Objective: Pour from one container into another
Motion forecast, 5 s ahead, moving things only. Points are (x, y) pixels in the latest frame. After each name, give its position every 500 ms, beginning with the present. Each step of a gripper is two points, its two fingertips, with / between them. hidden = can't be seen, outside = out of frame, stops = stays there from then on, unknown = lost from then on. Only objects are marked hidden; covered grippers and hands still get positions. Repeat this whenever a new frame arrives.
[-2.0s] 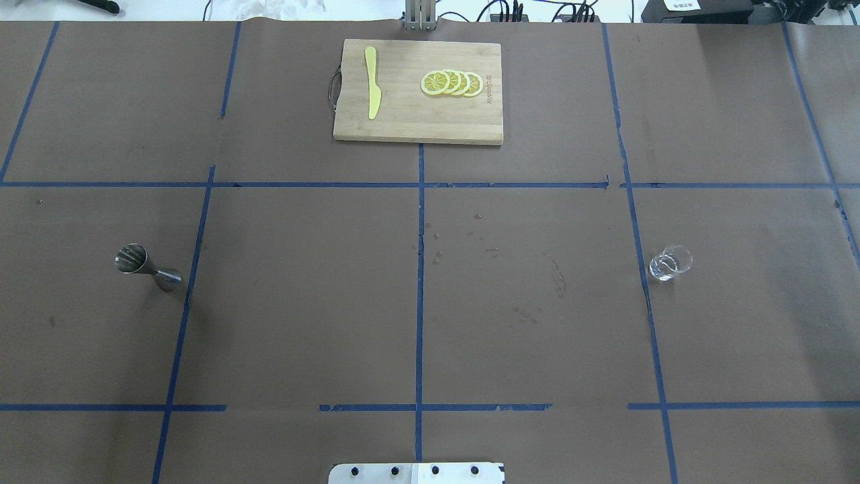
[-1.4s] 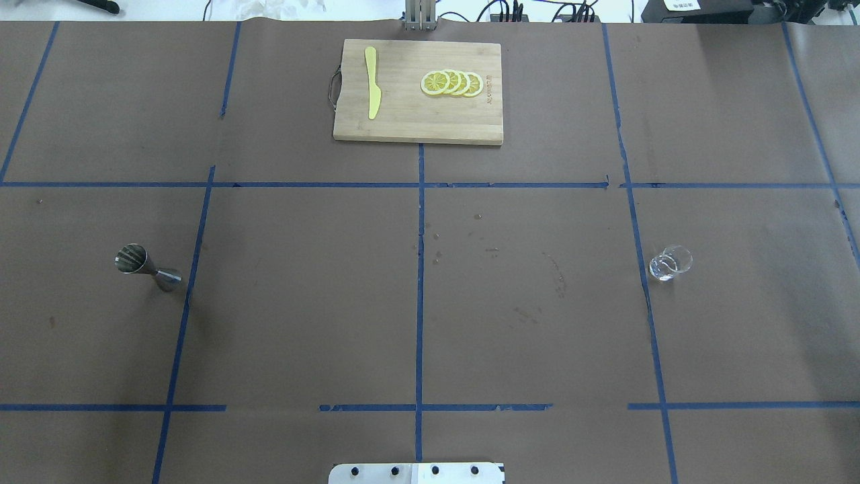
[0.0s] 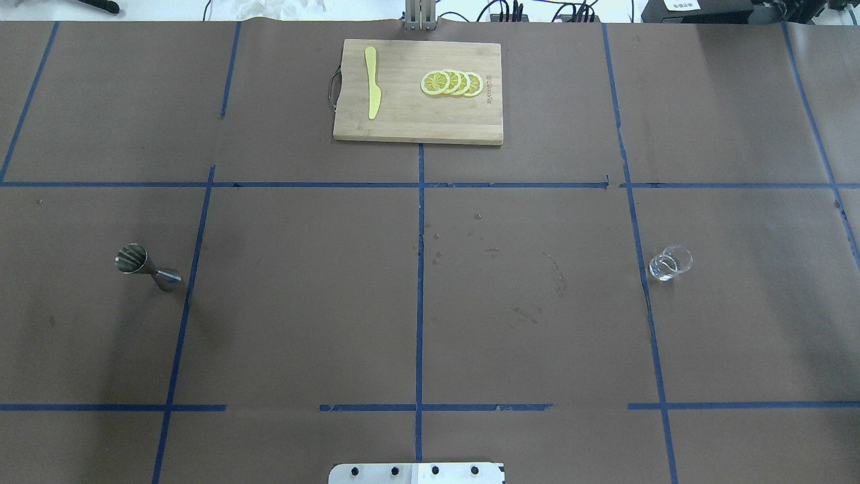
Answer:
robot's left gripper: outside outside outside outside (12, 200)/(44, 221) (55, 210)/(95, 226) (67, 233)/(113, 245) (91, 247)/(137, 259) (113, 254)/(159, 266) (126, 258)/(171, 270) (133, 258)/(173, 271)

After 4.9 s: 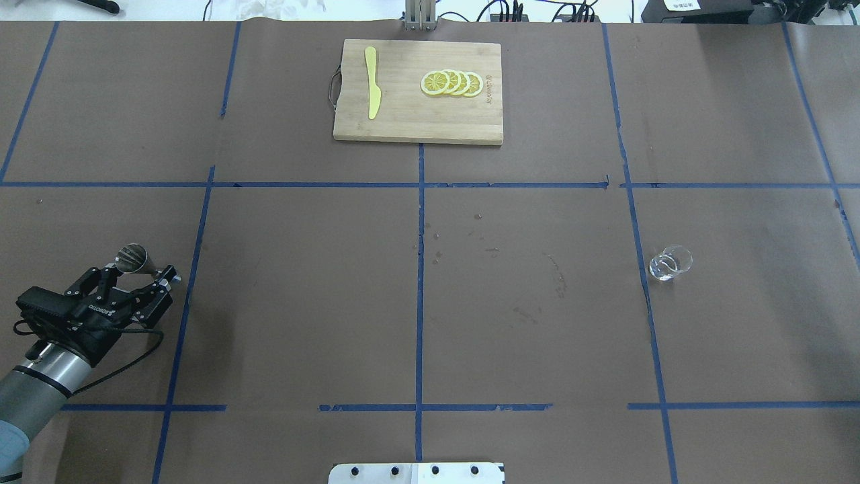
steel jigger: (146, 268) (146, 268) (146, 268) (146, 267) (145, 267) (143, 276) (175, 272) (252, 249) (349, 226) (402, 212) (414, 208)
robot's left gripper: (132, 258)/(173, 271) (138, 261)/(173, 273) (140, 263)/(173, 274) (154, 265)/(164, 268) (152, 265)/(162, 269) (152, 275)/(161, 282) (169, 269)/(175, 280) (267, 247)/(270, 259) (372, 223)/(375, 235) (415, 212)/(418, 224) (419, 210)/(421, 222)
robot's right gripper: outside outside outside outside outside outside outside outside outside outside (803, 172)/outside

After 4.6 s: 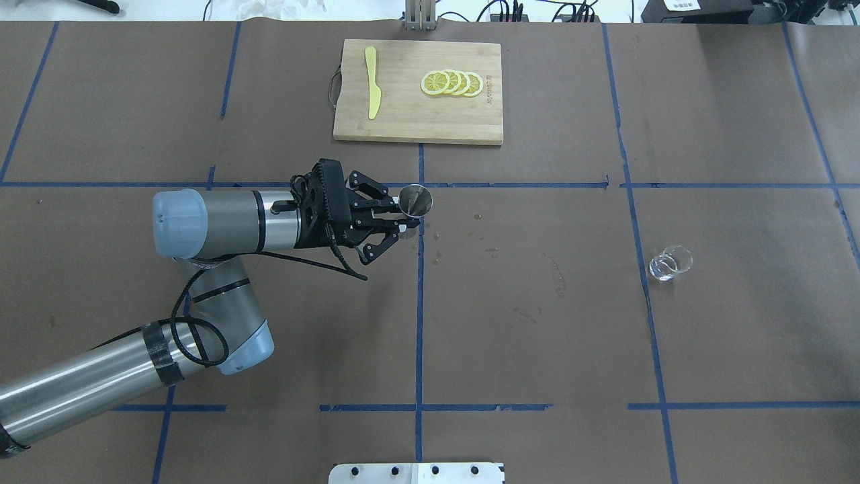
robot's right gripper: outside (774, 178)/(832, 190) (681, 212)/(738, 226) (654, 229)/(709, 242) (651, 242)/(704, 250) (652, 252)/(704, 259) (652, 259)/(704, 265) (651, 261)/(702, 267) (646, 262)/(698, 268) (639, 260)/(687, 265) (651, 257)/(678, 260)

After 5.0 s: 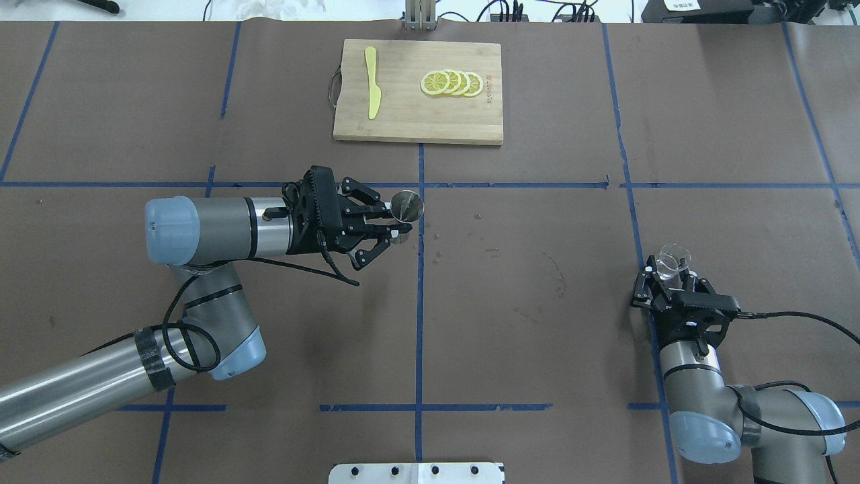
small clear glass cup: (671, 263) (672, 261) (664, 248) (653, 237) (606, 212) (567, 192) (530, 174) (493, 156) (483, 178) (474, 188) (468, 192)
robot's right gripper: (651, 257)/(678, 260) (651, 254)/(679, 257) (643, 241)/(671, 244) (633, 230)/(662, 227) (585, 207)/(615, 199) (532, 180)/(563, 172) (493, 161)/(524, 151) (481, 158)/(512, 148) (472, 180)/(502, 168) (465, 191)/(494, 178) (462, 194)/(490, 180)

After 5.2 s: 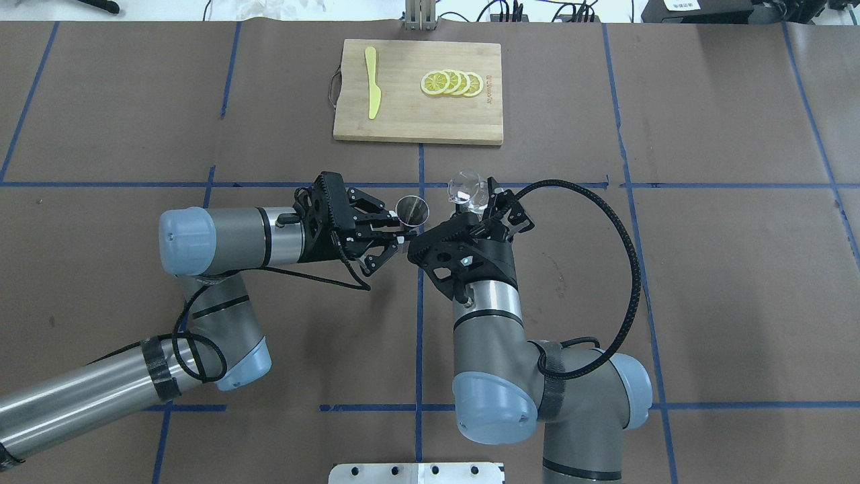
small clear glass cup: (466, 192) (457, 190) (451, 185) (451, 184) (449, 184) (442, 185) (438, 186) stops
robot's right gripper: (462, 194)/(490, 180) (452, 191)/(479, 175) (448, 189)/(474, 171) (451, 187)/(474, 168) (451, 189)/(473, 170) (440, 189)/(461, 169) (439, 192)/(457, 171) (440, 191)/(456, 170) (437, 187)/(449, 164) stops

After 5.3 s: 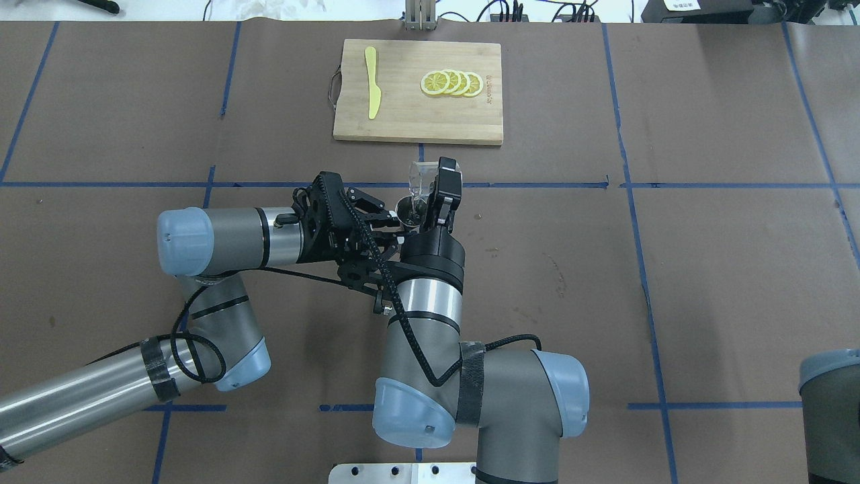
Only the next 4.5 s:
steel jigger: (411, 218) (411, 218) (411, 218) (411, 218) (411, 218) (411, 218) (406, 213) (372, 205) (282, 204) (178, 216)
small clear glass cup: (434, 180) (436, 179) (437, 177) (436, 174) (432, 164) (439, 153) (474, 149) (492, 153) stops
robot's left gripper: (413, 224)/(417, 235) (413, 224)/(417, 235) (413, 224)/(417, 235) (413, 224)/(417, 235) (414, 224)/(417, 235) (414, 224)/(417, 235) (412, 223)/(415, 234) (388, 203)/(392, 214) (305, 186)/(309, 197) (192, 222)/(196, 233)
robot's right gripper: (437, 182)/(445, 158) (438, 181)/(445, 156) (439, 179)/(445, 155) (438, 179)/(444, 154) (433, 170)/(444, 145) (442, 155)/(462, 131) (478, 158)/(505, 137) (489, 161)/(517, 141) stops

